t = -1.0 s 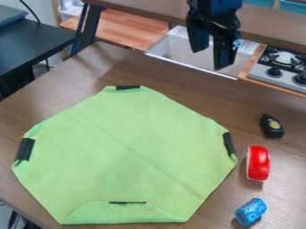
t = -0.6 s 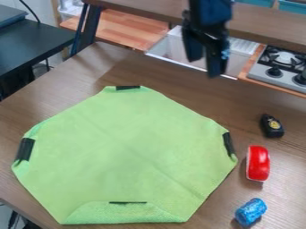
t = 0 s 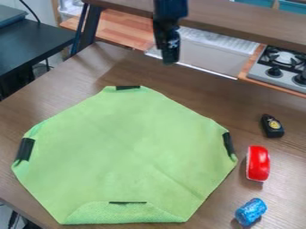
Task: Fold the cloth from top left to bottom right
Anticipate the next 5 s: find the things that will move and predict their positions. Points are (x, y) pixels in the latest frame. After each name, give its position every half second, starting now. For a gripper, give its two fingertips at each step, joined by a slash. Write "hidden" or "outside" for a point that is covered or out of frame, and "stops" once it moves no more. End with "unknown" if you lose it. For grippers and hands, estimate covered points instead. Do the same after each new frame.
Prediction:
green cloth with black tape: (125, 157) (125, 157) (125, 157) (125, 157) (125, 157) (127, 150) (127, 144) (126, 145) (126, 157) (126, 164) (126, 169)
black robot gripper: (171, 63)/(162, 48) (139, 78)/(131, 63) (121, 73)/(115, 58) (123, 86)/(118, 71) (125, 98)/(122, 85) (127, 94)/(126, 88) (127, 90)/(126, 87) (123, 92)/(122, 88) (123, 132)/(126, 126) (114, 166)/(122, 156) (106, 188)/(118, 177)

